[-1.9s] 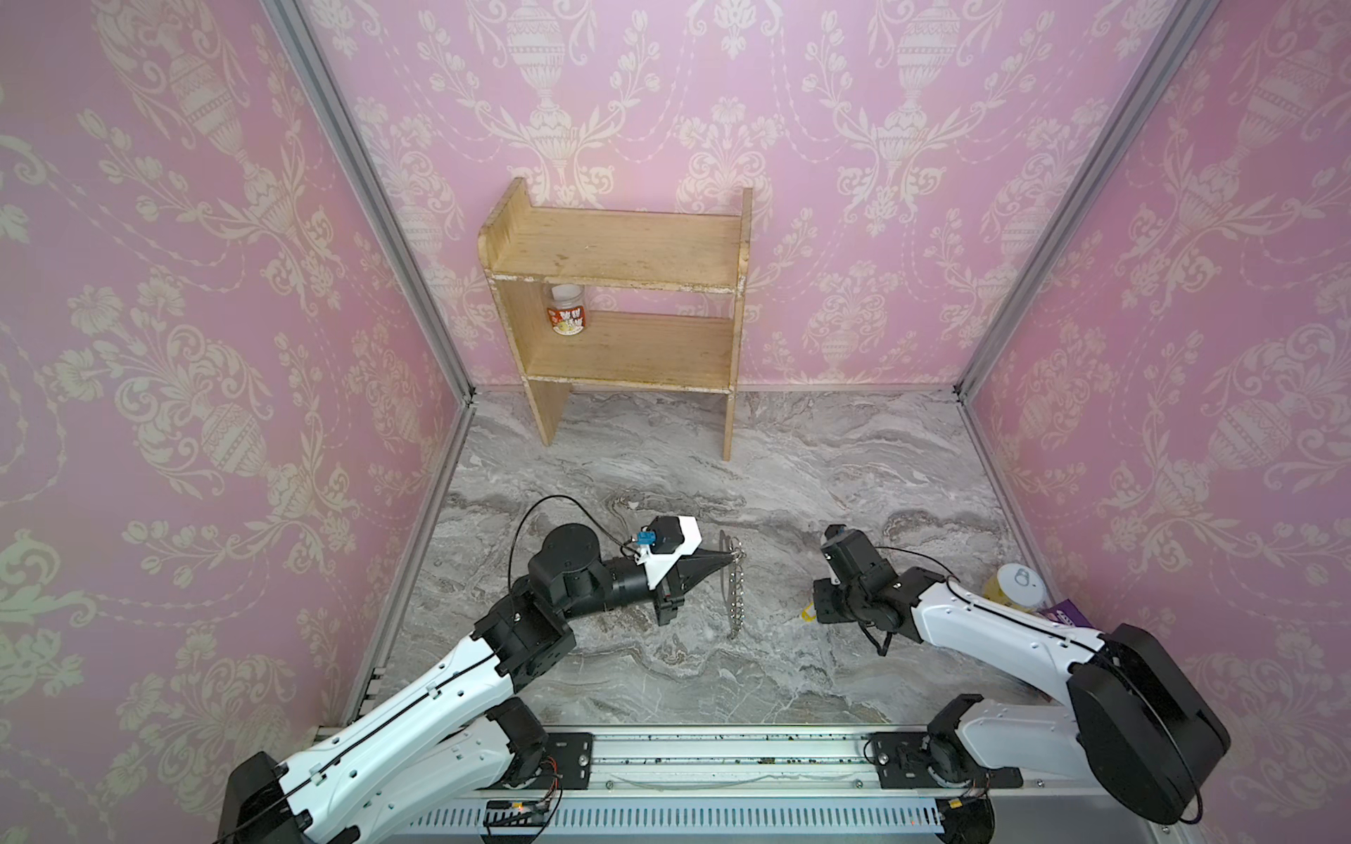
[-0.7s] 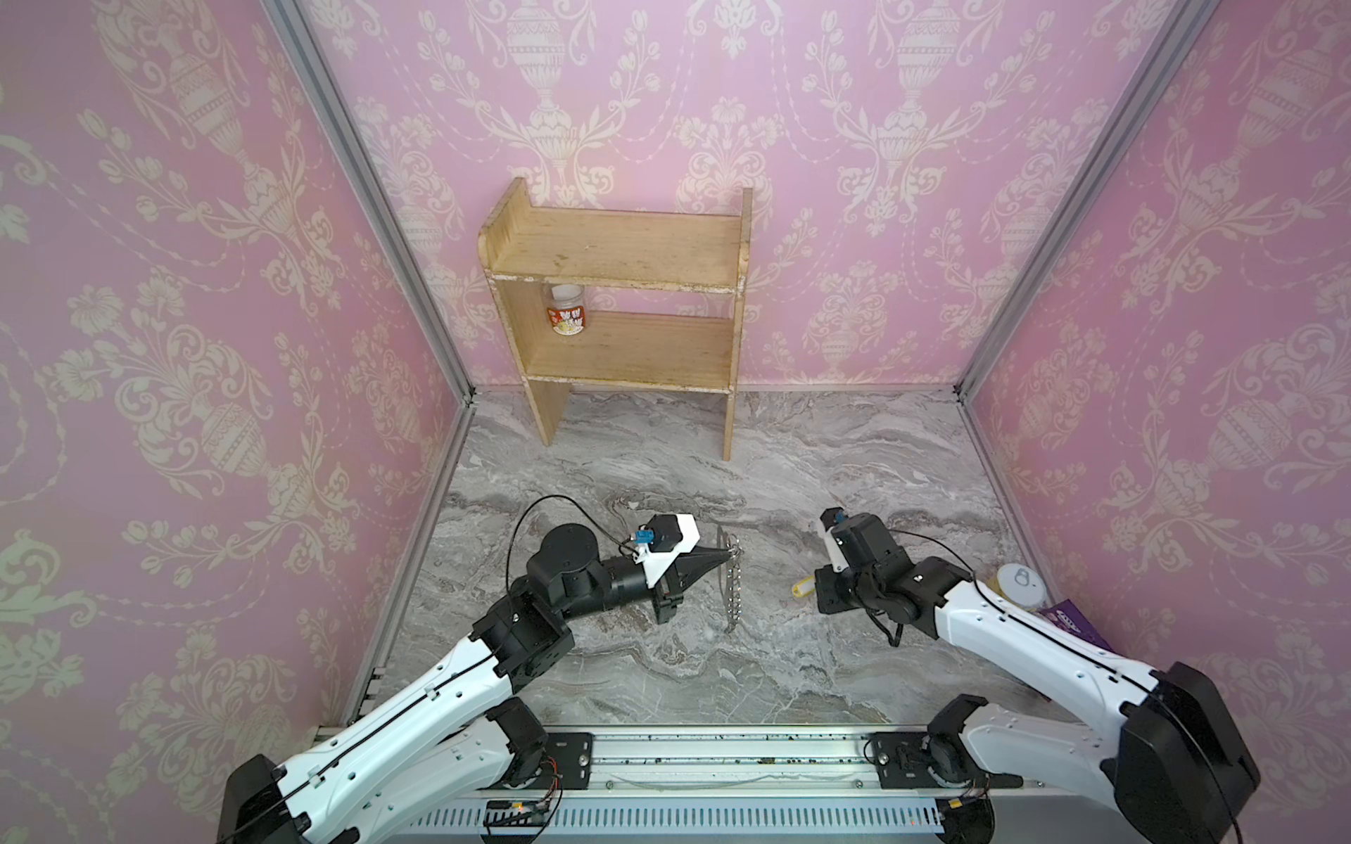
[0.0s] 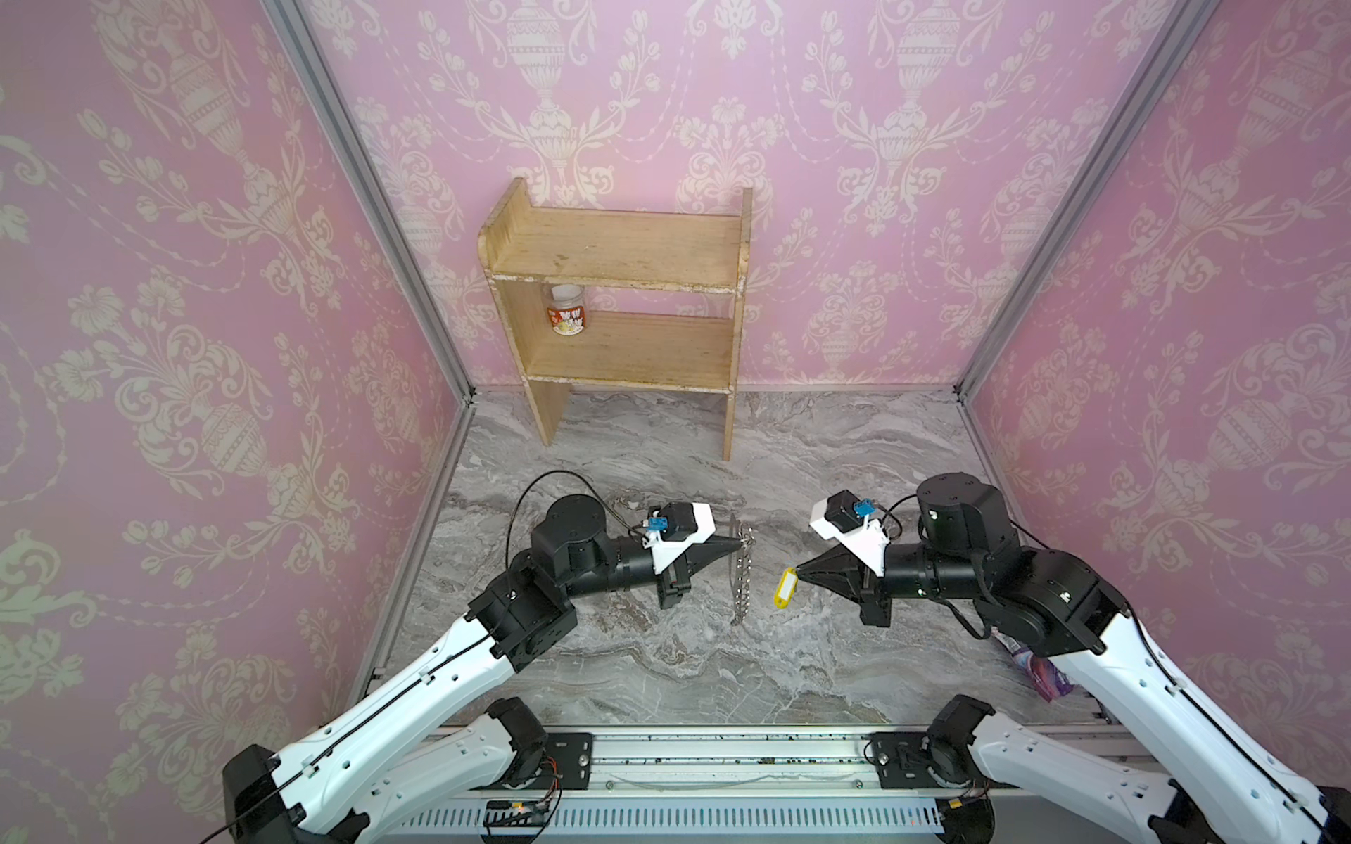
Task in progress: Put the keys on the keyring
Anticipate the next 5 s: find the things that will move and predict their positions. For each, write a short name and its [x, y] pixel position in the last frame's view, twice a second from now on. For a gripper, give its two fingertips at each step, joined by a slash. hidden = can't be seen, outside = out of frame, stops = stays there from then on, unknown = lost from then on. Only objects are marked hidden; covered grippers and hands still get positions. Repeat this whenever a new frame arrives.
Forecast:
metal keyring holder with small rings: [739, 570] [733, 580] [721, 589] [718, 588] [720, 589] [720, 591] [716, 591] [716, 591] [716, 591] [727, 592] [746, 593]
key with yellow tag: [787, 584] hidden hidden [766, 627] [766, 627] [766, 627] [766, 627] [767, 614] [768, 600] [775, 592] [785, 587]
robot's left gripper: [739, 545]/[739, 545] [730, 556]/[730, 557] [718, 561]/[718, 562] [718, 563]/[718, 564] [718, 565]/[718, 565] [718, 565]/[718, 565] [715, 566]/[715, 566] [714, 566]/[714, 566] [714, 565]/[714, 565] [721, 569]/[721, 569] [737, 570]/[737, 571]
robot's right gripper: [797, 572]/[797, 572] [768, 606]/[768, 606] [769, 614]/[769, 614] [771, 608]/[787, 601] [776, 635]/[794, 627] [773, 623]/[782, 617] [771, 623]/[778, 619] [771, 622]/[774, 620] [772, 619]/[772, 619] [771, 574]/[771, 574] [796, 564]/[796, 564]

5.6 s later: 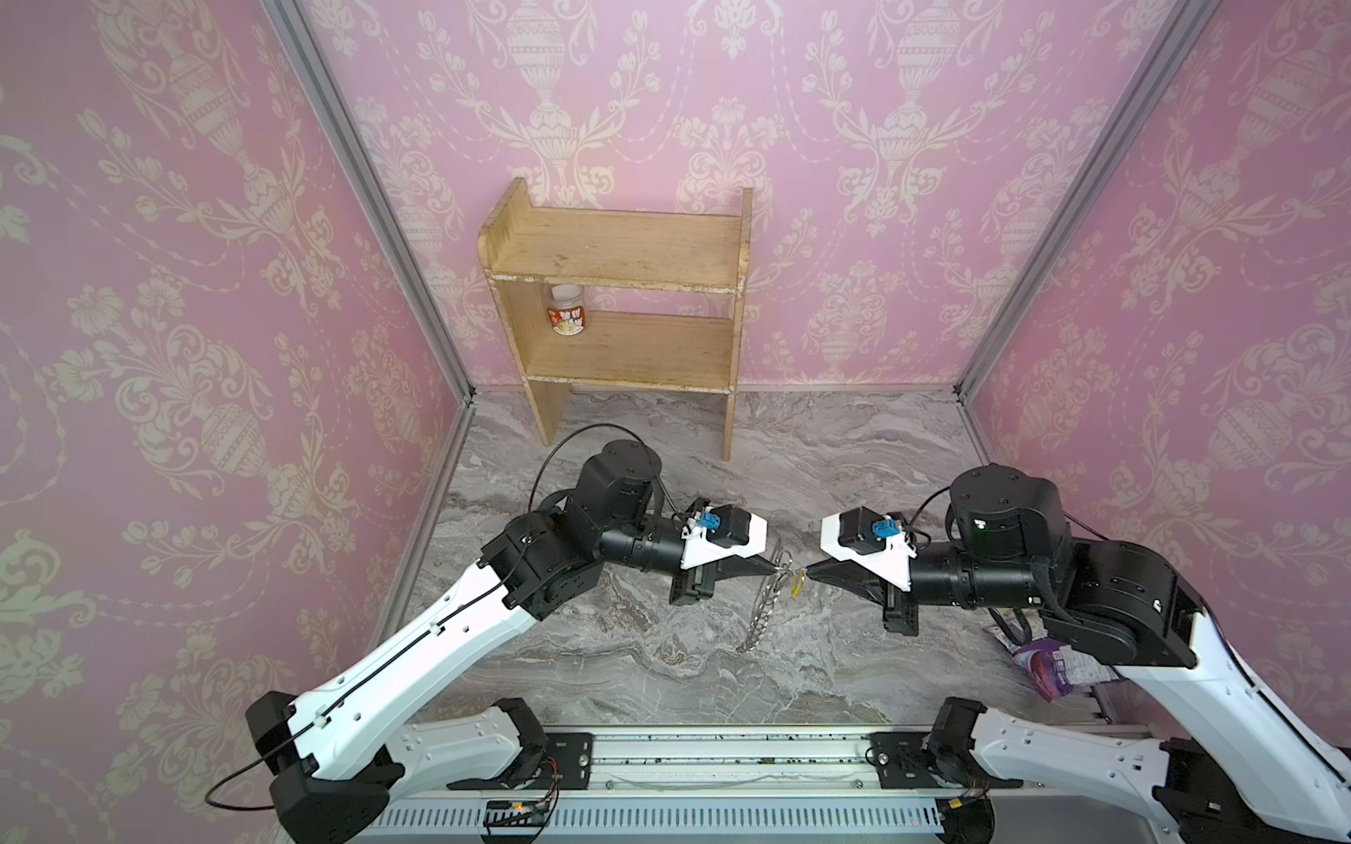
key with yellow tag: [798, 580] [799, 580] [799, 579] [800, 578] [801, 573] [801, 569] [797, 567] [796, 563] stops
robot's right gripper: [808, 572]/[808, 572] [811, 572]/[811, 572] [810, 570]/[810, 570] [809, 571]/[809, 571] [802, 571]/[802, 571] [813, 564]/[813, 564] [805, 558]/[805, 558] [806, 554]/[806, 554] [804, 551]/[804, 551] stops

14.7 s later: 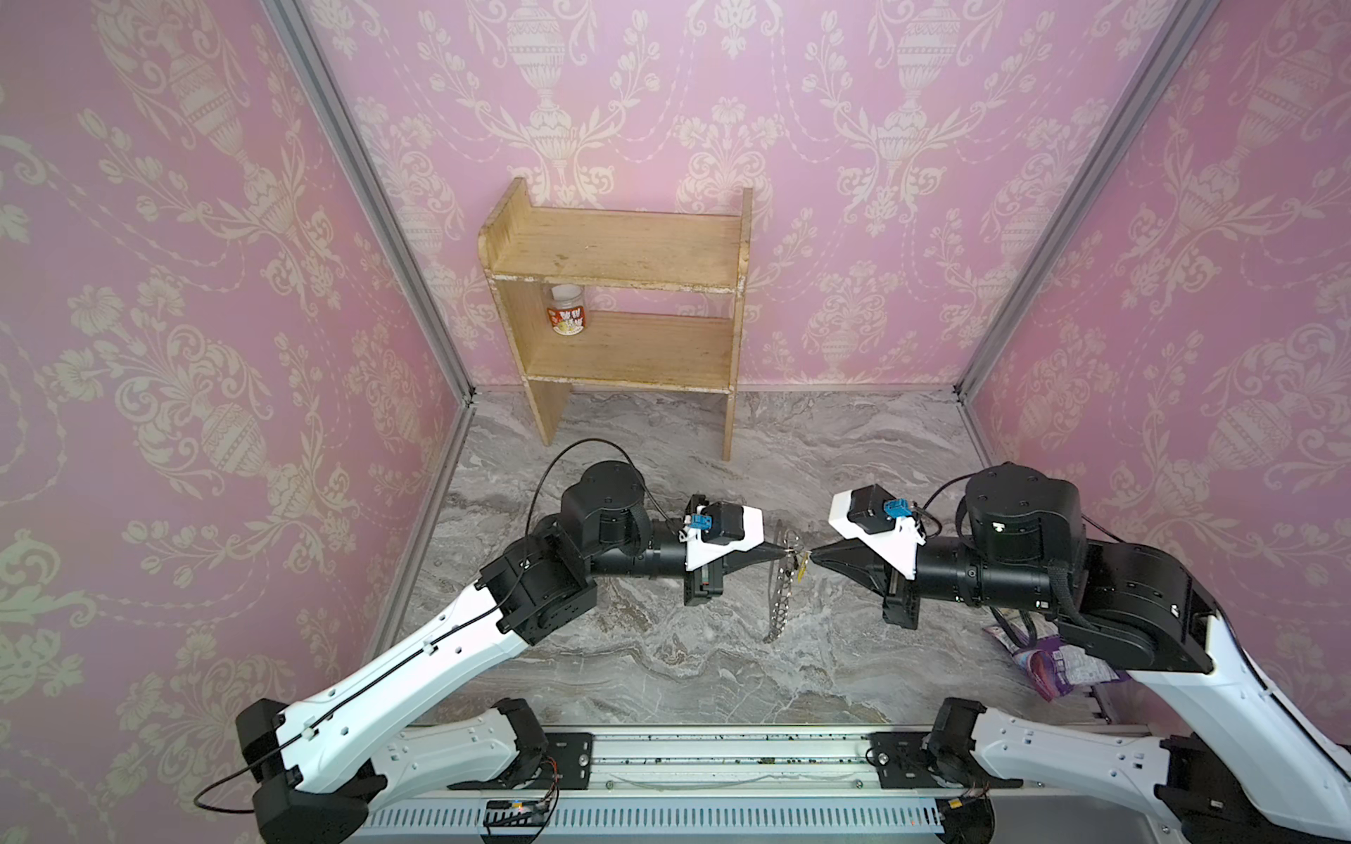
metal keyring holder with small rings: [781, 580] [781, 580] [783, 584] [784, 595] [796, 620] [792, 639] [792, 643] [790, 658] [791, 656] [792, 652] [793, 644]
key with yellow tag: [800, 565] [799, 565] [800, 563] [804, 564] [814, 607] [816, 626] stops
robot's left gripper: [783, 554]/[783, 554] [783, 554]/[783, 555] [784, 563]/[784, 563] [781, 567]/[781, 568] [802, 592]/[802, 592] [795, 622]/[796, 622] stops
robot's right gripper: [813, 555]/[813, 555] [810, 555]/[810, 555] [810, 552]/[810, 552] [821, 553]/[821, 553] [819, 603]/[819, 603] [824, 619]/[824, 619] stops

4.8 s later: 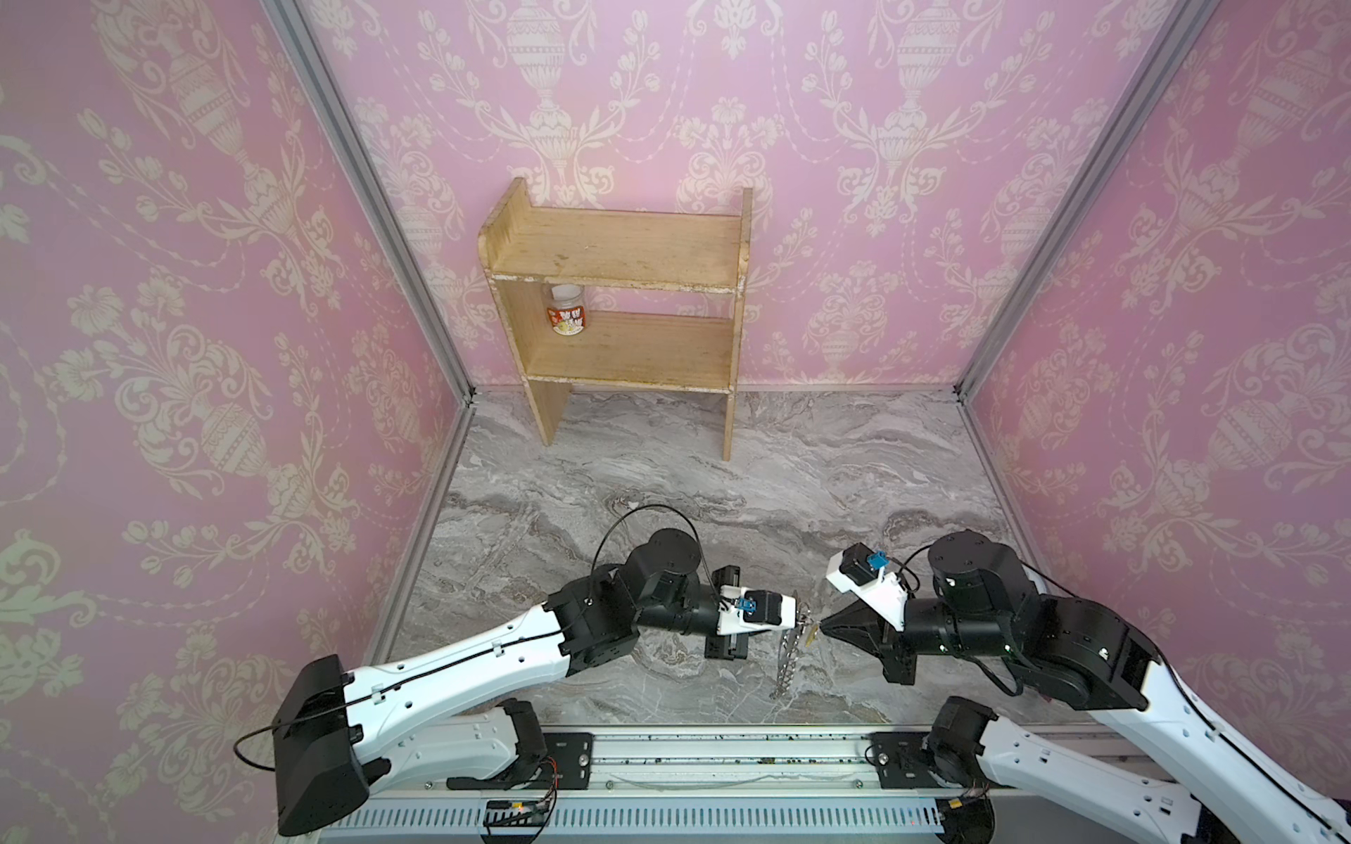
metal keyring holder with small rings: [792, 650] [794, 644] [802, 631] stops

